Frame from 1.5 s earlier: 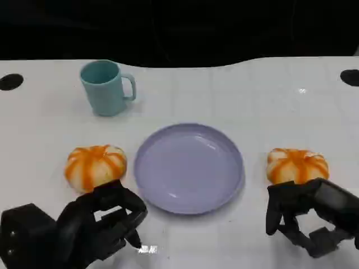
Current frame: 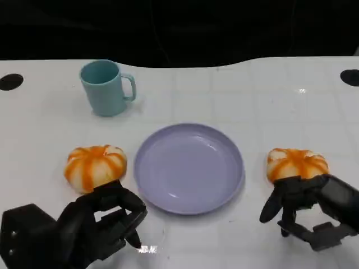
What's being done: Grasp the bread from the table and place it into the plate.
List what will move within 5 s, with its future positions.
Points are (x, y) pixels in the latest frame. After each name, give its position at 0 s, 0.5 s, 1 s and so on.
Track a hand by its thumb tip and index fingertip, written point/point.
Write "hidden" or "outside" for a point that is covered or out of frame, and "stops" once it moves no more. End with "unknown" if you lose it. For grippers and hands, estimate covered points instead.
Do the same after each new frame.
orange-striped bread roll: (297, 173) (297, 173) (297, 173) (297, 173) (297, 173) (297, 173) (292, 167) (287, 152) (266, 133) (225, 138) (202, 149)
left robot hand: (145, 212)/(139, 247) (145, 212)/(139, 247) (146, 212)/(141, 247) (147, 212)/(141, 247) (148, 211)/(142, 246) (148, 211)/(143, 246) (149, 211)/(145, 246) (150, 211)/(145, 246) (150, 212)/(145, 246) stops
right robot hand: (279, 223)/(263, 220) (281, 208)/(257, 180) (301, 202)/(273, 147) (310, 208)/(275, 149) (312, 203)/(274, 152) (309, 195)/(273, 154) (303, 184)/(271, 153) (295, 171)/(271, 141) (271, 159)/(252, 125) (233, 163)/(212, 130) (211, 171)/(187, 140)

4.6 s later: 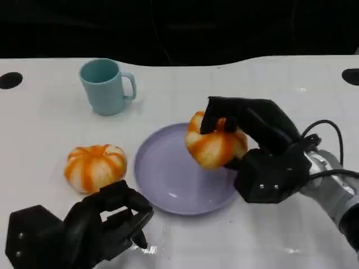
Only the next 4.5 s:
orange-striped bread roll: (217, 140) (201, 151) (191, 164) (182, 178) (182, 182) stops
right robot hand: (225, 164)/(203, 132) (209, 173)/(184, 141) (203, 175)/(176, 137) (209, 174)/(184, 134) (228, 181)/(202, 144) (250, 193)/(225, 166) (274, 220)/(259, 221) (282, 231)/(274, 241) (281, 231)/(273, 239) (280, 231)/(271, 238)

